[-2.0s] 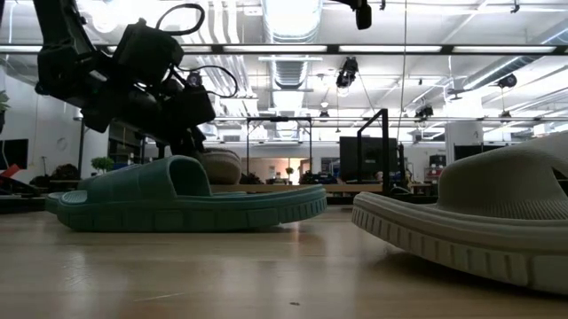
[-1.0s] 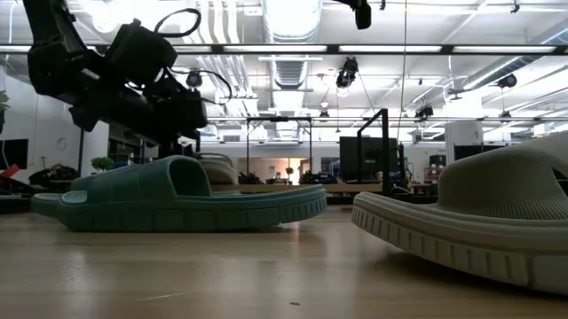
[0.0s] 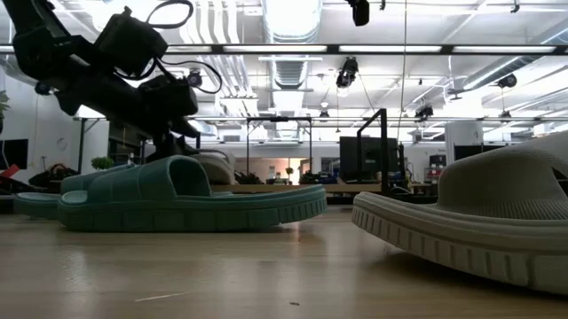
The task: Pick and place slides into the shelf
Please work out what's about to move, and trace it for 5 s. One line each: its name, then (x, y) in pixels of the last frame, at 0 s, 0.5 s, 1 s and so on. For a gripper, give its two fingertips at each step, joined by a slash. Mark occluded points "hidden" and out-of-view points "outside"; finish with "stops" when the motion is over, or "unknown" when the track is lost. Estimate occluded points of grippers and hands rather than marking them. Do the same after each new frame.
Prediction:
robot's left gripper: (195, 136)/(197, 152) (195, 137)/(198, 153) (198, 146)/(200, 161) (197, 140)/(200, 154) (193, 124)/(195, 136) (202, 92)/(204, 88) (220, 81)/(223, 72) (237, 22)/(237, 22) outside outside outside
robot's right gripper: outside outside/(313, 5) (308, 7)/(314, 28) (308, 5)/(313, 27) (308, 5)/(313, 27) (307, 2)/(312, 25) (307, 3)/(312, 26) outside/(314, 8) outside outside outside

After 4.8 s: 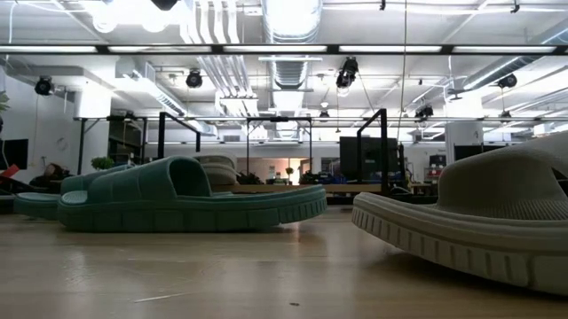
beige slide sandal: (493, 217) (493, 217) (493, 217) (492, 217) (487, 218) (484, 219) (484, 220) (491, 193) (491, 113) (461, 41) (428, 13)
robot's right gripper: outside outside (548, 15)/outside (564, 63)/outside outside (566, 84)/outside outside outside (538, 24)/(539, 24) (442, 11)/(442, 12) outside

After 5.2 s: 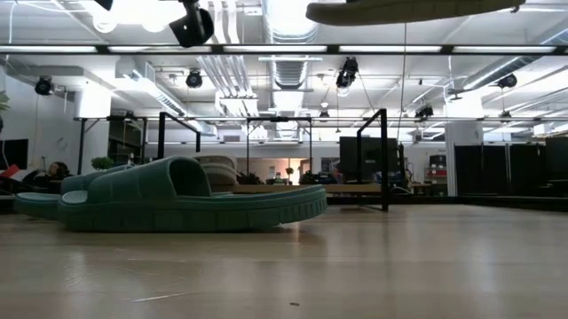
beige slide sandal: (415, 4) (404, 1) (377, 0) (368, 0) (364, 0) (345, 0) (333, 0) (327, 0) (302, 0) hidden hidden
robot's left gripper: outside outside (281, 7)/outside (294, 18)/outside (295, 22)/outside (295, 22)/outside (296, 6)/(296, 2) (296, 6)/(296, 3) (288, 3)/(288, 0) outside outside

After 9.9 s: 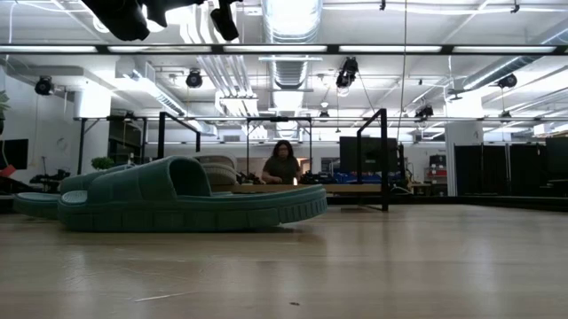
beige slide sandal: hidden hidden hidden (300, 1) (302, 8) (301, 18) (300, 20) (298, 24) (296, 27) (294, 17) (291, 14)
robot's left gripper: outside outside outside outside outside outside outside outside outside/(279, 13) outside/(270, 6) outside/(272, 8)
robot's right gripper: outside outside outside outside (332, 3)/(333, 7) (325, 29)/(326, 33) (324, 30)/(325, 34) (321, 30)/(322, 34) (317, 33)/(318, 37) (319, 28)/(319, 32) (314, 20)/(315, 24)

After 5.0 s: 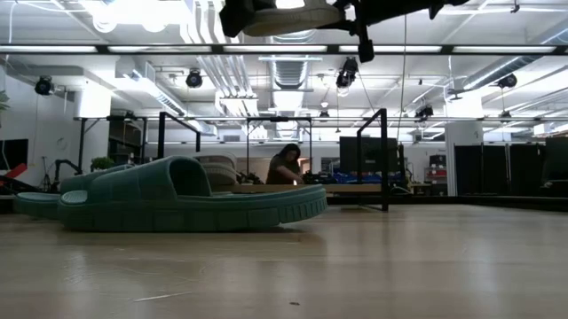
beige slide sandal: (291, 14) (289, 11) (288, 9) (287, 11) (284, 14) (282, 17) (275, 23) (261, 33) (273, 77) (270, 110) (276, 127)
robot's left gripper: outside/(272, 8) outside/(272, 9) outside outside (262, 1)/(262, 1) (258, 2)/(258, 2) (250, 8)/(250, 8) (241, 15)/(241, 15) (256, 58)/(256, 58) (259, 92)/(259, 92) (252, 97)/(252, 97)
robot's right gripper: (314, 20)/(315, 24) (313, 18)/(314, 22) (311, 13)/(312, 18) (312, 14)/(314, 22) (313, 13)/(317, 29) (315, 14)/(319, 31) (316, 12)/(321, 30) outside/(332, 19) outside/(351, 16) outside/(360, 11) outside/(359, 14)

